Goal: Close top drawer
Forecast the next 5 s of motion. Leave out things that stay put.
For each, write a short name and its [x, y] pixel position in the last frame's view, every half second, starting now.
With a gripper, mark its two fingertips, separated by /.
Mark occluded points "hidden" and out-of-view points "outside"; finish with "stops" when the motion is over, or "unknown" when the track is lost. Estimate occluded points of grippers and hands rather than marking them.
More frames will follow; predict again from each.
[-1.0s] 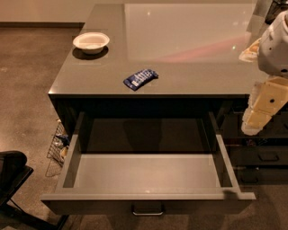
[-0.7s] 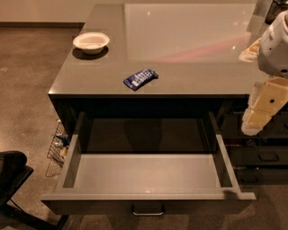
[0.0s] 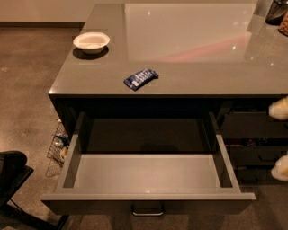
gray drawer with metal handle: [148, 163] [148, 163] [148, 163] [148, 163] [148, 163] [148, 163] [147, 157] [147, 148] [147, 138] stops
white robot gripper: [270, 111]/[273, 173] outside outside outside outside [219, 227]/[220, 228] [206, 217]/[206, 222] [196, 201]/[196, 205] [183, 173]/[183, 177] [182, 168]/[182, 172] [183, 159]/[183, 163]

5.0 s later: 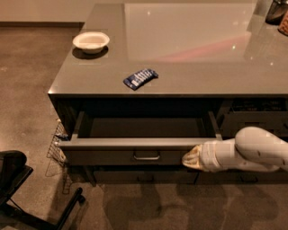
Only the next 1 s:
gray drawer with metal handle: [147, 137] [147, 130] [146, 125]
white robot gripper: [183, 159]/[183, 163] [184, 153]/[184, 157] [187, 139]/[187, 143]

